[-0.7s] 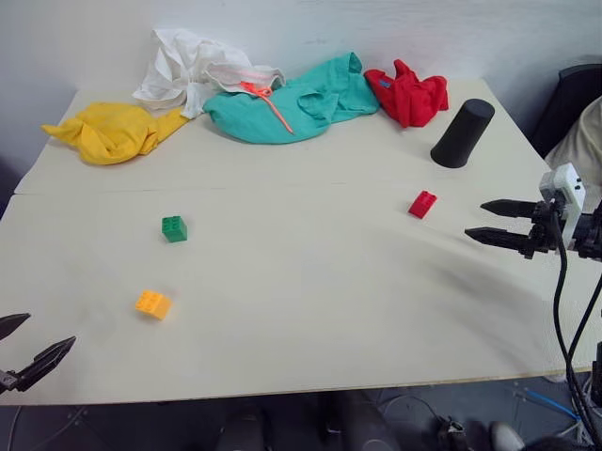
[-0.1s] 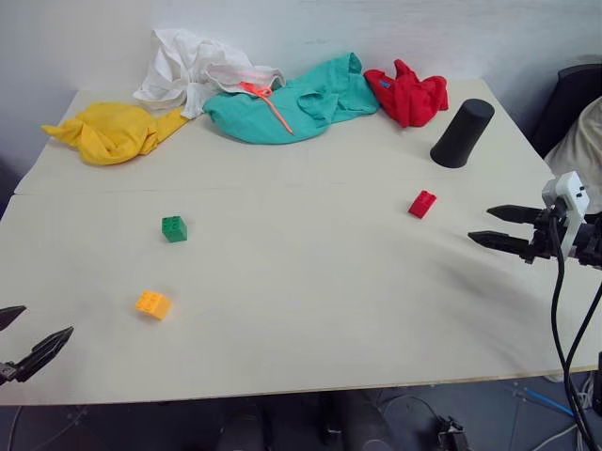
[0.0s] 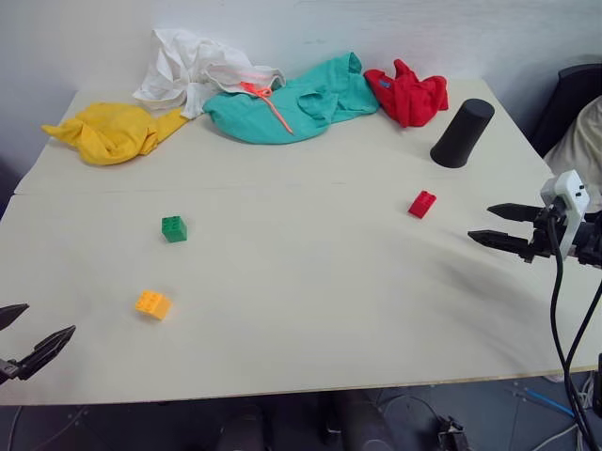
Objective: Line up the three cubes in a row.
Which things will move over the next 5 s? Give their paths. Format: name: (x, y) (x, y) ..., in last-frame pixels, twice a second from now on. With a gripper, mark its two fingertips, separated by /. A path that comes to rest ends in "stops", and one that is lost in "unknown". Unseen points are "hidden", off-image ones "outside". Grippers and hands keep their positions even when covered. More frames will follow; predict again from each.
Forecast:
red cube: (422, 204) (440, 207) (447, 210) (432, 236) (407, 286) (390, 310) (386, 313) (391, 314) stops
green cube: (174, 228) (189, 222) (198, 219) (201, 218) (206, 216) (204, 216) (201, 217) (208, 216) stops
yellow cube: (152, 304) (165, 296) (173, 290) (177, 289) (183, 287) hidden (176, 288) (183, 285) stops
left gripper: (29, 305)/(76, 326) (153, 258)/(178, 301) (242, 229)/(252, 288) (266, 238)/(267, 303) (272, 265)/(265, 330) (264, 275)/(258, 336) (227, 266)/(234, 318) (109, 273)/(149, 295) (170, 223)/(187, 228) (205, 207)/(222, 214) (207, 205)/(222, 214)
right gripper: (486, 209)/(468, 233) (466, 197)/(445, 223) (450, 196)/(430, 219) (433, 226)/(421, 246) (403, 274)/(401, 298) (383, 287)/(384, 320) (372, 271)/(381, 318) (364, 233)/(373, 283) (358, 227)/(365, 280) (349, 231)/(355, 288) (348, 235)/(353, 291)

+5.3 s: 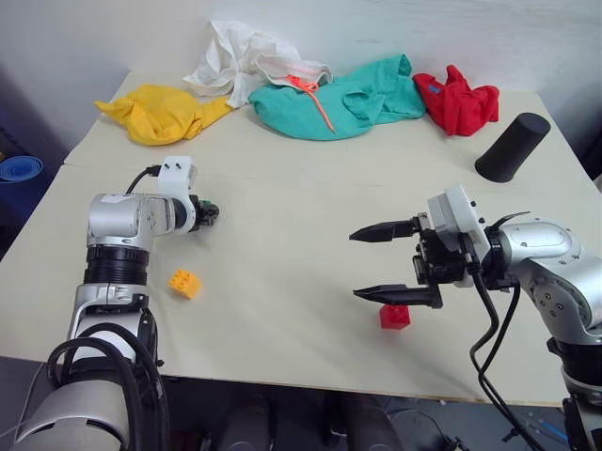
green cube: (207, 211) (220, 226) (280, 297) (293, 300) stops
yellow cube: (185, 284) (188, 283) (190, 284) hidden (193, 286) (182, 286) (186, 283) (183, 285) (198, 286) (219, 296) (224, 296)
left gripper: (206, 204)/(218, 213) (232, 220)/(244, 232) (295, 294)/(293, 316) (307, 300)/(303, 320) (304, 282)/(303, 325) (174, 283)/(181, 328) (170, 273)/(164, 320) (194, 258)/(185, 300) (204, 276)/(200, 300) (224, 285)/(220, 311) (230, 285)/(225, 310)
right gripper: (349, 238)/(353, 292) (375, 247)/(378, 299) (405, 279)/(406, 333) (415, 284)/(414, 336) (407, 275)/(406, 328) (399, 260)/(406, 315) (391, 261)/(406, 317) (394, 271)/(402, 327) (397, 271)/(404, 327) (402, 276)/(408, 332) (404, 284)/(410, 339)

